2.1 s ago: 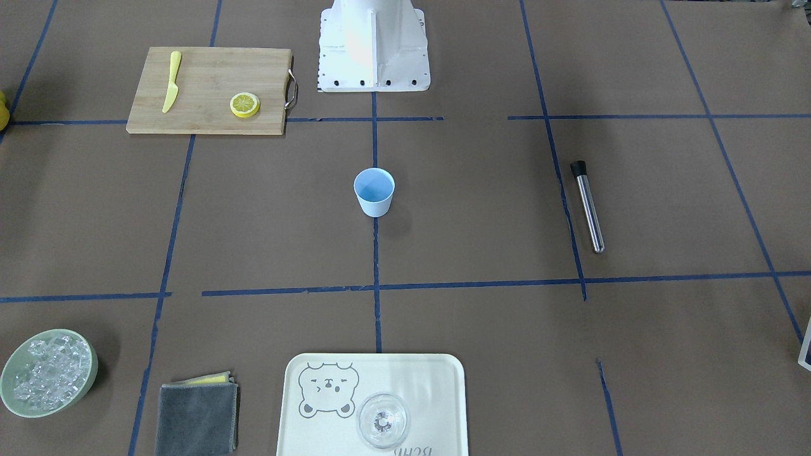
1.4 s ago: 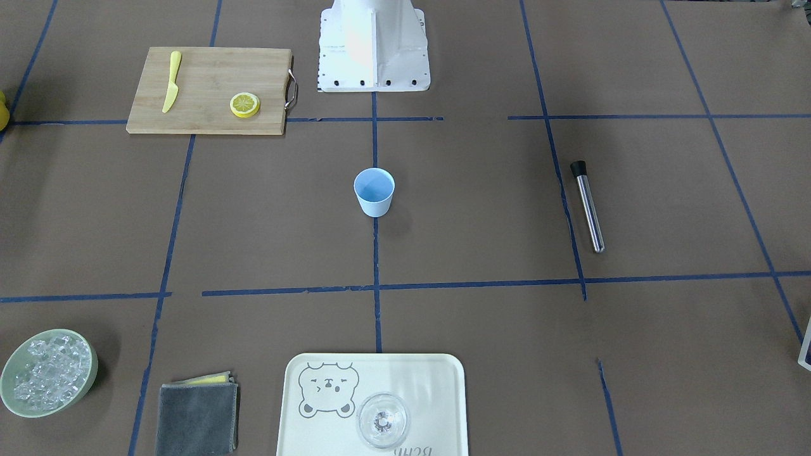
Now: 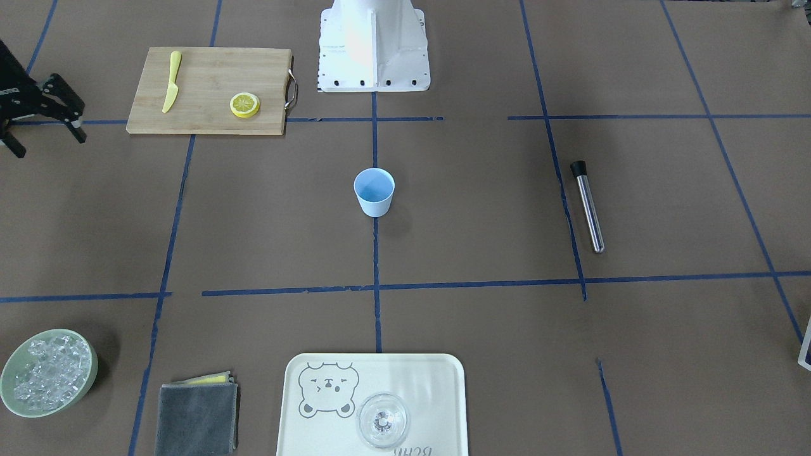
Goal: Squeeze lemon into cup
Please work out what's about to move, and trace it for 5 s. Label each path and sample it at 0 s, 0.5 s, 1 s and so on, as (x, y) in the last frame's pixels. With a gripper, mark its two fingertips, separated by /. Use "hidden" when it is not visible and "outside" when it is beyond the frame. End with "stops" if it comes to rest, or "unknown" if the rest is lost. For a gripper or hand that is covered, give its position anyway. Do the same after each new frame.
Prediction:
robot's right gripper: (79, 141)/(22, 155) (171, 128)/(122, 137) (227, 113)/(184, 119) (260, 104)/(218, 108) (264, 106)/(224, 110) (262, 109)/(224, 113) (263, 107)/(226, 110) (264, 104)/(228, 108) (262, 105)/(231, 109) stops

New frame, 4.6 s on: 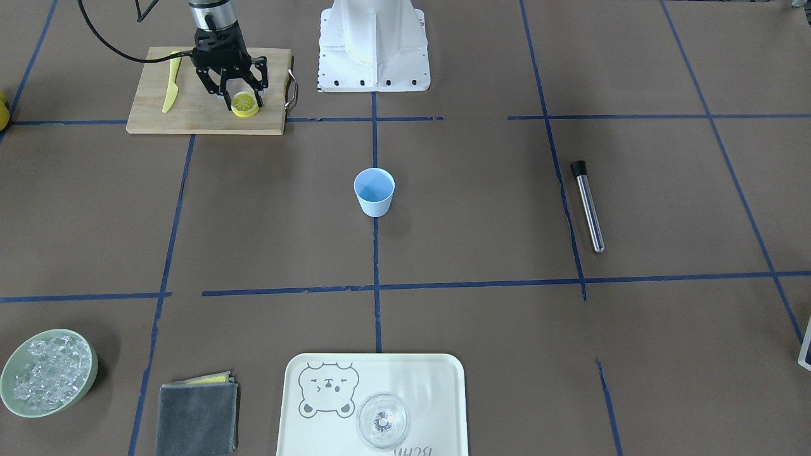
lemon slice: (245, 104) (242, 105) (239, 106) (244, 110) (276, 124) (336, 145) (369, 164) (370, 179) (371, 194) stops
lemon slice: (245, 108) (242, 109) (240, 111) (246, 115) (273, 134) (320, 169) (346, 189) stops
robot's right gripper: (260, 106)/(233, 109) (261, 101)/(235, 104) (259, 105)/(231, 108) (261, 117)/(233, 120) (311, 125)/(280, 125) (360, 154)/(334, 153) (383, 168)/(359, 166) (378, 156)/(331, 155) (344, 147)/(291, 150) (309, 157)/(254, 164) (237, 176)/(178, 189)

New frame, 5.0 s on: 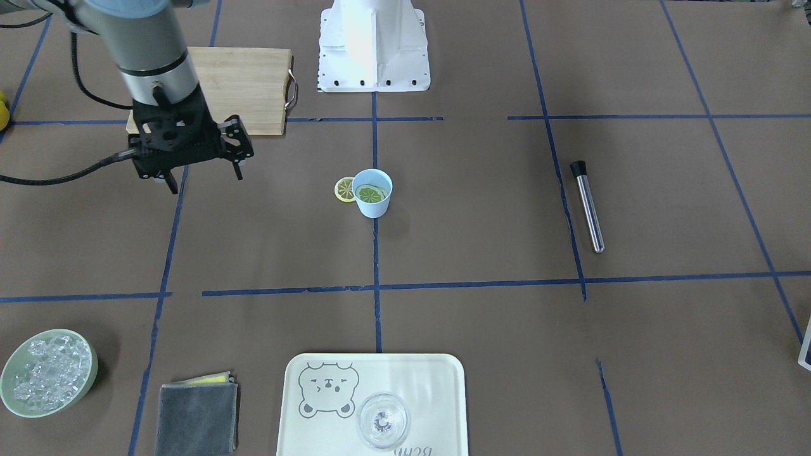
robot's left gripper: outside outside outside outside outside outside/(769, 168) (709, 212)/(659, 187) (650, 223)/(607, 214) (638, 228)/(600, 228) (621, 232)/(590, 232) (605, 232)/(580, 231)
robot's right gripper: (236, 177)/(177, 190) (91, 197)/(25, 217) outside outside outside stops

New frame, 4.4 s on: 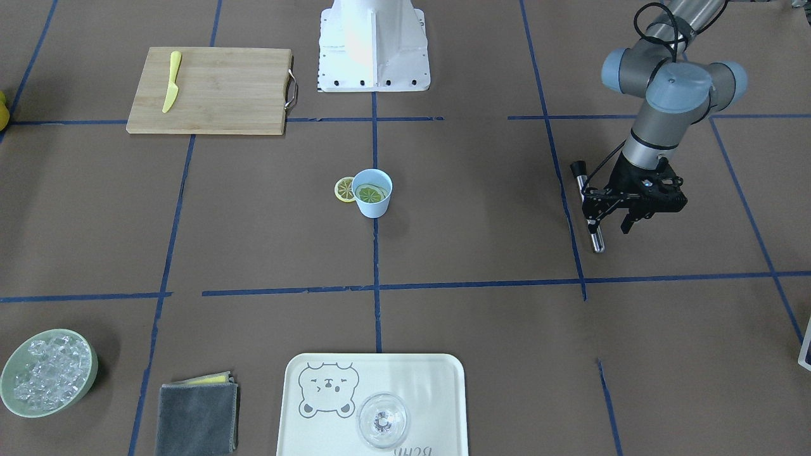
steel muddler with black tip: (588, 206) (588, 206) (588, 206) (588, 206) (566, 213) (542, 220) (502, 213) (441, 187) (389, 175) (367, 180) (362, 187)
robot's left gripper: (623, 232)/(592, 232) (607, 232)/(581, 231) (601, 230)/(579, 229) (601, 230)/(580, 230) (595, 230)/(582, 229) (578, 239)/(564, 237) (510, 244)/(494, 238) (450, 213)/(434, 203) (384, 183)/(370, 170) (366, 193)/(353, 182) (360, 195)/(347, 185)

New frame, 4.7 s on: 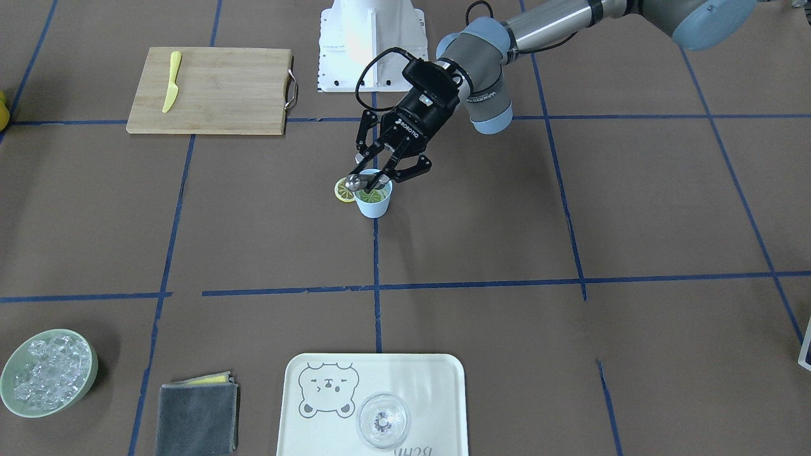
steel muddler with black tip: (362, 185) (362, 188) (362, 192) (361, 195) (349, 155) (377, 165) (436, 194) (506, 220) (537, 217) (568, 215) (592, 212)
robot's left gripper: (362, 194)/(349, 183) (358, 196)/(345, 186) (361, 208)/(348, 199) (361, 207)/(348, 198) (345, 166)/(331, 155) (351, 149)/(335, 138) (455, 224)/(440, 214) (575, 246)/(558, 241) (620, 239)/(605, 240) (622, 238)/(609, 240) (599, 235)/(586, 236)

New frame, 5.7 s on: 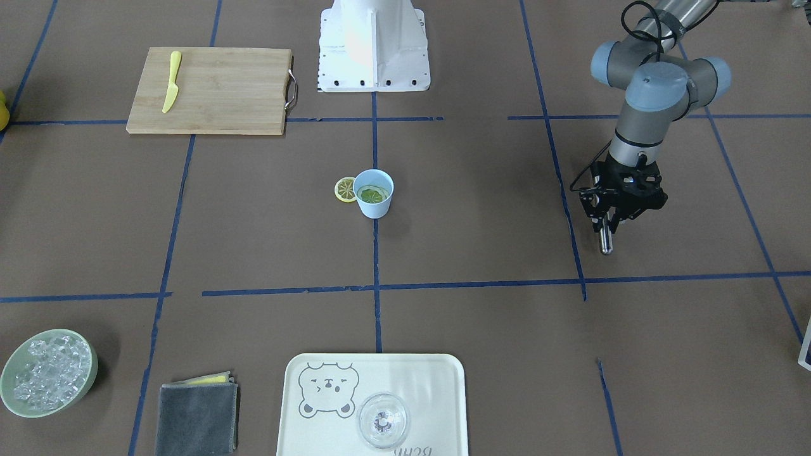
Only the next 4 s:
robot's left gripper: (609, 232)/(596, 231) (612, 229)/(599, 229) (616, 230)/(603, 229) (619, 231)/(604, 230) (646, 232)/(609, 230) (804, 237)/(743, 225) outside outside outside

